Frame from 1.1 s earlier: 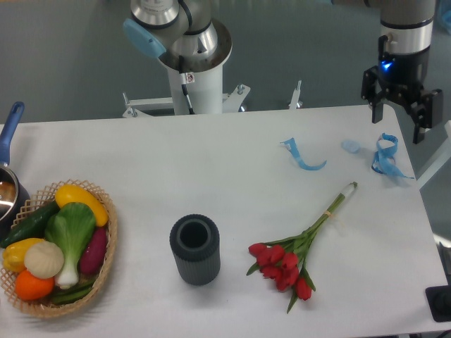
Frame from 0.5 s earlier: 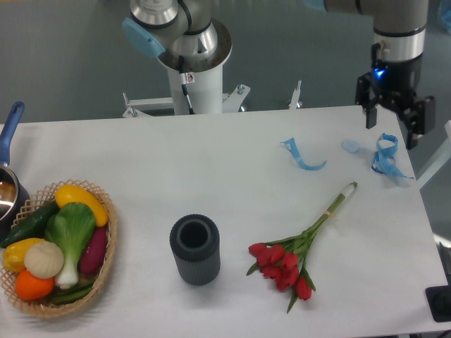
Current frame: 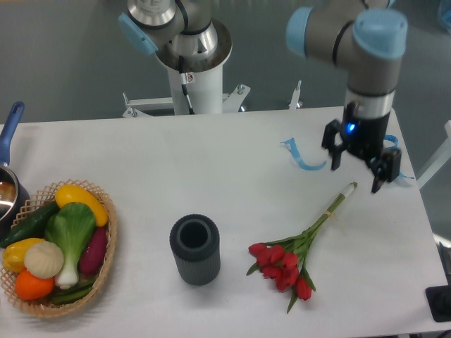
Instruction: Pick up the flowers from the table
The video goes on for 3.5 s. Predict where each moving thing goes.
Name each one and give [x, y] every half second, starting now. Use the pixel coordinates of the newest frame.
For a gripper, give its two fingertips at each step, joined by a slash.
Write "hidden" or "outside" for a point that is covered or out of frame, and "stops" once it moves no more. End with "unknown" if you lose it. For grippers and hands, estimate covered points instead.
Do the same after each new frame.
red tulip bouquet: [297, 251] [297, 251] [297, 251] [297, 251] [296, 252] [294, 254] [294, 258] [283, 249]
black two-finger gripper: [334, 169]/[374, 192] [307, 198]/[345, 222] [298, 210]/[335, 233] [291, 219]/[325, 241] [290, 225]/[316, 243] [305, 231]/[314, 237] [308, 226]/[319, 233] [295, 203]/[309, 210]

